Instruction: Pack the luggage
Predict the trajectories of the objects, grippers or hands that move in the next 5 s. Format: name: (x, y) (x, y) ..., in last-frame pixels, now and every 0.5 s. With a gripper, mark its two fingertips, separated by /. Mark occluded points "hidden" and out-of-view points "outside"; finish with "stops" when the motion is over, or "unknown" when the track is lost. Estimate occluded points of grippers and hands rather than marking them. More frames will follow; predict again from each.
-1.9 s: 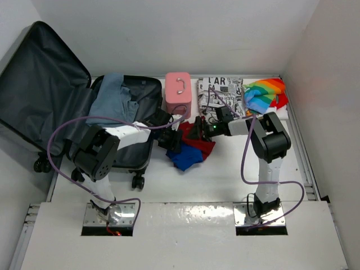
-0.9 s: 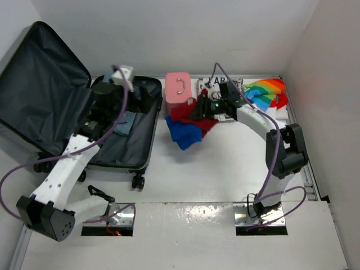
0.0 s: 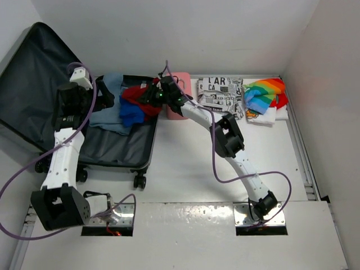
pink case with metal handle: (178, 95) (182, 95) (185, 95) (186, 96) (186, 96) (186, 96) (186, 96) (186, 96) (186, 96) (185, 94) (184, 92)
folded blue jeans: (114, 104) (119, 104) stops
robot's left gripper: (95, 99)/(113, 96) (124, 107)/(137, 105) (132, 111)/(142, 108) (121, 111)/(131, 108) (113, 90)/(129, 90) (167, 70)/(175, 73) (186, 93)/(193, 96) (187, 86)/(193, 89) (191, 87)/(195, 89) (191, 89)/(191, 89) (189, 81)/(189, 81)
robot's right gripper: (137, 101)/(142, 104) (134, 99)/(149, 104) (140, 96)/(154, 101) (142, 76)/(156, 80) (183, 50)/(199, 52) (213, 91)/(225, 96) (234, 95)/(246, 103) (232, 99)/(244, 107) (232, 99)/(244, 107) (230, 99)/(241, 107) (225, 100)/(235, 107)

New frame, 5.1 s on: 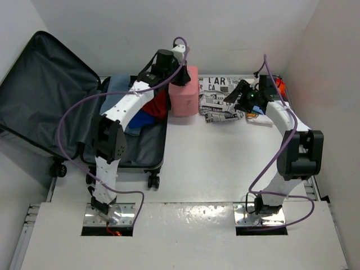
pink case with metal handle: (183, 91) (164, 101) (136, 123) (118, 137) (111, 138) (108, 136) (112, 138) (116, 139) (119, 138) (116, 138) (113, 137)
robot's left gripper: (189, 78)/(189, 78) (169, 68)/(169, 68) (124, 106)/(124, 106) (115, 124)/(115, 124) (109, 128)/(109, 128) (104, 125)/(104, 125) (108, 129)/(110, 131) (104, 130)/(118, 139) (92, 119)/(107, 123) (91, 131)/(102, 131) (87, 131)/(97, 130)
robot's right gripper: (225, 100)/(234, 107) (223, 101)/(232, 107) (213, 103)/(223, 108) (208, 108)/(218, 113) (207, 109)/(217, 113) (205, 110)/(215, 114) (202, 112)/(213, 115) (174, 114)/(175, 114) (151, 134)/(152, 134) (134, 140)/(134, 140) (127, 142)/(129, 142)

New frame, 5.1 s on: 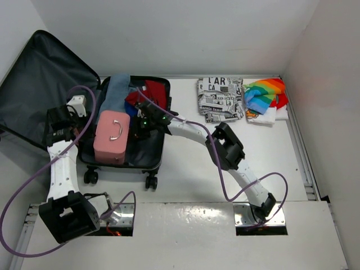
black wheeled suitcase: (83, 109) (83, 109) (83, 110) (84, 110) (96, 117) (115, 127) stops
red and blue garment: (146, 102) (146, 102) (146, 102) (146, 102) (156, 99) (168, 97) stops
pink case with metal handle: (112, 137) (116, 135) (120, 134) (124, 132) (140, 130) (153, 132) (154, 135) (154, 136) (157, 130) stops
folded blue jeans: (119, 103) (120, 104) (120, 104) (121, 104) (130, 104) (141, 105) stops
robot's left gripper: (86, 131)/(96, 130) (78, 131)/(91, 130) (87, 131)/(98, 131) (101, 124)/(110, 125) (116, 122)/(125, 124) (122, 136)/(132, 139) (127, 124)/(138, 127) (132, 120)/(143, 122) (141, 114)/(151, 114) stops
robot's right gripper: (126, 141)/(129, 141) (122, 137)/(125, 137) (126, 141)/(128, 141) (136, 137)/(138, 137) (152, 129)/(153, 130) (158, 121)/(164, 122) (171, 101)/(180, 98) (149, 141)/(153, 130) (150, 135)/(156, 126) (149, 127)/(154, 123) (144, 129)/(146, 127)

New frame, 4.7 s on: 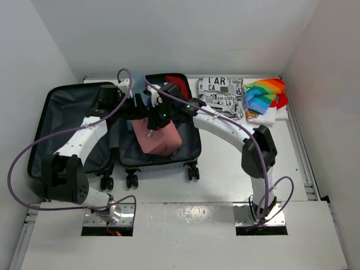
pink case with metal handle: (156, 131) (157, 131) (162, 129) (179, 131) stops
robot's left gripper: (142, 113)/(151, 113) (143, 113)/(152, 113) (129, 108)/(143, 107) (123, 98)/(140, 97) (142, 109)/(157, 112) (155, 116)/(168, 123) (143, 90)/(161, 97) (137, 95)/(155, 100) (136, 98)/(154, 102) (137, 103)/(154, 106) (134, 102)/(151, 105)
robot's right gripper: (148, 127)/(152, 125) (144, 129)/(146, 127) (157, 120)/(158, 120) (180, 123)/(181, 124) (180, 124)/(184, 127) (189, 104)/(195, 108) (217, 97)/(231, 95) (224, 118)/(230, 102) (223, 123)/(223, 106) (220, 117)/(220, 105) (218, 123)/(218, 121)

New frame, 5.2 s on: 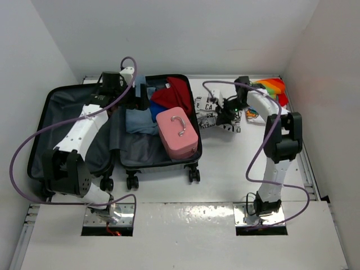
newspaper-print garment: (218, 113) (226, 92) (190, 67) (170, 85) (161, 89) (159, 93) (160, 93) (160, 93) (160, 93) (160, 93) (159, 99)
robot's left gripper: (133, 101)/(150, 104) (132, 104)/(149, 106) (125, 105)/(142, 106) (114, 112)/(131, 111) (110, 114)/(127, 113) (115, 107)/(131, 105) (122, 100)/(138, 99) stops
robot's right gripper: (217, 124)/(217, 121) (231, 81)/(232, 81) (194, 57)/(197, 57) (155, 82)/(157, 83) (145, 87)/(147, 88) (156, 74)/(163, 75) (189, 59)/(198, 59) (177, 82)/(185, 79) (176, 89)/(185, 85) (179, 92)/(179, 92) (174, 108)/(174, 108)

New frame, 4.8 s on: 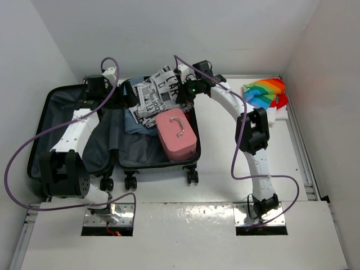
red and blue garment: (170, 101) (170, 105) (170, 105) (170, 105) (171, 108) stops
pink case with metal handle: (176, 134) (174, 139) (174, 139) (174, 139) (175, 141) stops
newspaper-print garment: (159, 97) (158, 103) (160, 104) (160, 107) (161, 108) stops
rainbow and white garment: (265, 100) (265, 100) (265, 100) (265, 100) (265, 100) (265, 100) (265, 100) (265, 100) (265, 100) (266, 99) (245, 95)
robot's left gripper: (123, 101)/(139, 100) (132, 99)/(147, 99) (154, 103)/(162, 103) (148, 108)/(160, 108) (132, 88)/(147, 86) (141, 99)/(154, 98) (140, 69)/(156, 71) (131, 69)/(150, 72) (123, 81)/(141, 84) (123, 81)/(141, 84) (119, 85)/(137, 87)
robot's right gripper: (176, 103)/(177, 103) (172, 113)/(175, 113) (179, 67)/(180, 66) (161, 89)/(162, 88) (169, 95)/(170, 94) (174, 97)/(176, 94) (198, 76)/(210, 72) (245, 83)/(263, 77) (243, 110)/(258, 102) (254, 111)/(257, 110) (245, 93)/(246, 93)

